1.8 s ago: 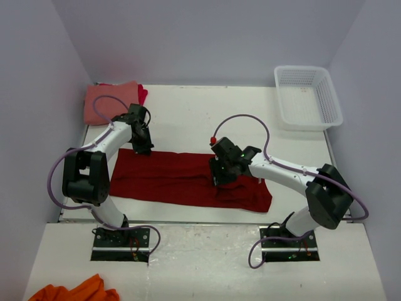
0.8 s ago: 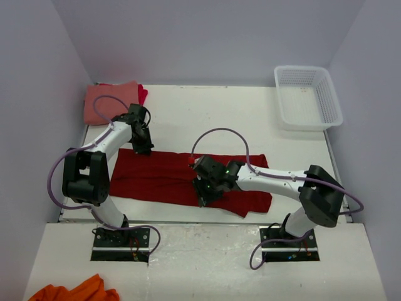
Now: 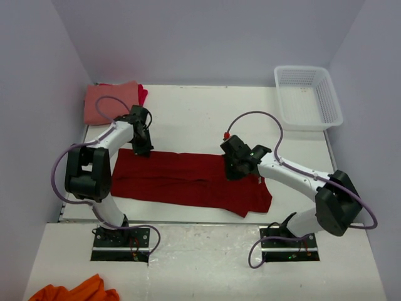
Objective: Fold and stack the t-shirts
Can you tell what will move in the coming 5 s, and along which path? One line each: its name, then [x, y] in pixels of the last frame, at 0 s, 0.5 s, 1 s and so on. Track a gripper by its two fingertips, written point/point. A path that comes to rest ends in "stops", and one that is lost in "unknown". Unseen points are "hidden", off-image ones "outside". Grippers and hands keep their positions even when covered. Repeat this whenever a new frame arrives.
dark red t-shirt: [191, 181] [189, 177] [186, 174] [186, 166] [186, 165] stops
robot's left gripper: [149, 156]/[149, 156] [148, 162]/[148, 162] [145, 157]/[145, 157] [141, 155]/[141, 155] [141, 156]/[141, 156] [130, 142]/[130, 142] [137, 158]/[137, 158] [138, 167]/[138, 167] [138, 167]/[138, 167] [139, 168]/[139, 168] [141, 171]/[141, 171]
robot's right gripper: [227, 179]/[227, 179] [224, 186]/[224, 186] [219, 184]/[219, 184] [218, 166]/[218, 166] [221, 140]/[221, 140] [229, 115]/[239, 113] [239, 154]/[239, 154] [236, 169]/[236, 169] [232, 164]/[232, 164] [229, 159]/[229, 159] [224, 149]/[224, 149]

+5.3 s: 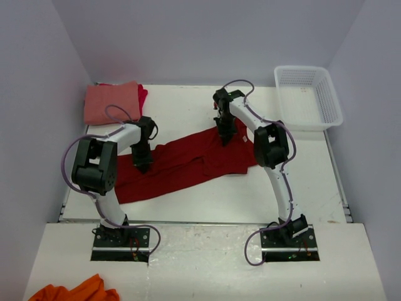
dark red t-shirt: [187, 161] [185, 159] [199, 159] [199, 159] [199, 159] [196, 158] [186, 154] [179, 150] [180, 150] [185, 148] [190, 146]
robot's left gripper: [144, 173]/[144, 173] [153, 177]/[153, 177] [181, 185]/[181, 185] [210, 130]/[210, 130] [215, 128]/[215, 128] [216, 136]/[216, 136] [196, 124]/[196, 124] [185, 121]/[185, 121] [185, 121]/[185, 121] [186, 121]/[186, 121] [198, 119]/[198, 119]
robot's right gripper: [224, 145]/[224, 145] [225, 129]/[225, 129] [217, 111]/[217, 111] [227, 103]/[227, 103] [226, 183]/[226, 183] [197, 201]/[197, 201] [183, 206]/[183, 206] [185, 213]/[185, 213] [189, 215]/[189, 215] [204, 204]/[204, 204] [210, 203]/[210, 203]

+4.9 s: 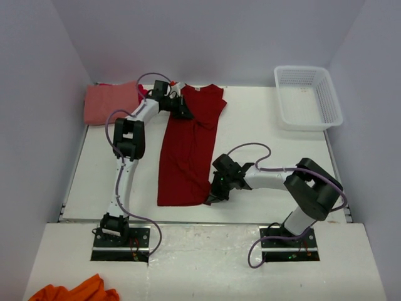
robot's left gripper: [194, 119]/[194, 119] [199, 120]/[199, 120] [197, 120]/[197, 120] [199, 110]/[203, 110] [171, 120]/[178, 120] [159, 179]/[168, 177] [160, 182]/[169, 181] [159, 183]/[168, 181] [157, 186]/[167, 184] [156, 190]/[165, 188] [157, 197]/[166, 195]
robot's right gripper: [208, 203]/[208, 203] [214, 207]/[214, 207] [218, 224]/[218, 224] [212, 212]/[232, 209] [231, 186]/[247, 189] [214, 199]/[227, 201] [213, 205]/[223, 208] [203, 215]/[210, 217] [204, 210]/[213, 213] [208, 204]/[213, 207] [213, 206]/[213, 206]

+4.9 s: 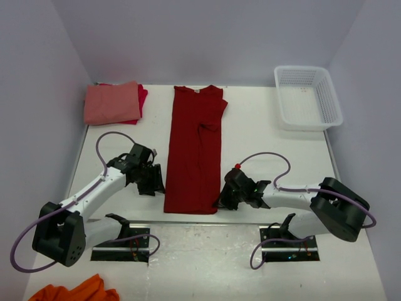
dark red t-shirt: [195, 150] [195, 150] [195, 150] [195, 150] [197, 151] [199, 155] [201, 148] [201, 139] [201, 135] stops
robot's left gripper: [156, 194]/[165, 192] [158, 205]/[167, 202] [162, 204]/[167, 203] [166, 206]/[170, 205] [168, 205]/[168, 205] [169, 206]/[169, 206] [169, 202]/[169, 202] [179, 155]/[179, 155] [179, 144]/[179, 144] [169, 118]/[179, 117] [196, 149]/[196, 149]
robot's right gripper: [214, 206]/[214, 206] [214, 206]/[214, 206] [214, 206]/[214, 206] [214, 206]/[214, 206] [219, 206]/[219, 206] [228, 212]/[228, 212] [227, 206]/[227, 206] [229, 155]/[229, 155] [224, 139]/[224, 139] [221, 118]/[237, 116] [228, 155]/[228, 155]

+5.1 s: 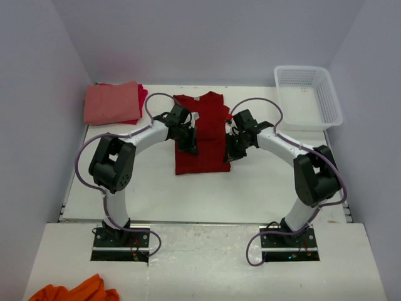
dark red t-shirt: [201, 134] [201, 134] [201, 134] [200, 139] [201, 155] [197, 168] [197, 167] stops
robot's left gripper: [198, 154]/[198, 154] [210, 141]/[210, 141] [205, 139]/[205, 139] [204, 144]/[204, 144] [207, 166]/[207, 166] [204, 177]/[204, 177] [209, 171]/[209, 171] [195, 156]/[196, 156] [176, 179]/[182, 179] [168, 194]/[175, 193] [165, 197]/[171, 197]
robot's right gripper: [224, 161]/[224, 161] [214, 162]/[214, 162] [215, 169]/[215, 169] [214, 172]/[214, 172] [214, 192]/[214, 192] [215, 207]/[215, 207] [215, 208]/[215, 208] [217, 194]/[226, 194] [225, 210]/[239, 212] [225, 197]/[236, 201] [224, 199]/[229, 201]

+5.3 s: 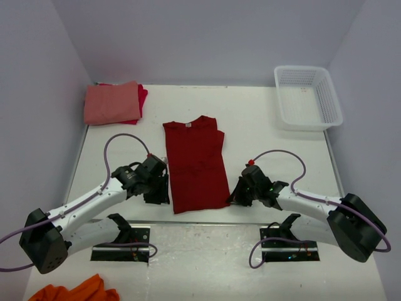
dark red t-shirt: [197, 164] [197, 164] [197, 164] [197, 165] [198, 168] [201, 172] [202, 155] [200, 150] [198, 145] stops
robot's left gripper: [162, 202]/[169, 202] [163, 213]/[172, 212] [170, 212]/[179, 211] [175, 210]/[176, 210] [173, 211]/[173, 211] [171, 208]/[171, 208] [185, 162]/[185, 162] [181, 134]/[181, 134] [168, 115]/[181, 114] [195, 126]/[195, 126] [189, 132]/[189, 132]
robot's right gripper: [227, 202]/[227, 202] [225, 202]/[225, 202] [225, 202]/[225, 202] [225, 203]/[225, 203] [224, 210]/[224, 210] [227, 213]/[227, 213] [228, 166]/[228, 166] [220, 130]/[220, 130] [224, 115]/[239, 115] [210, 124]/[210, 124] [204, 127]/[204, 127]

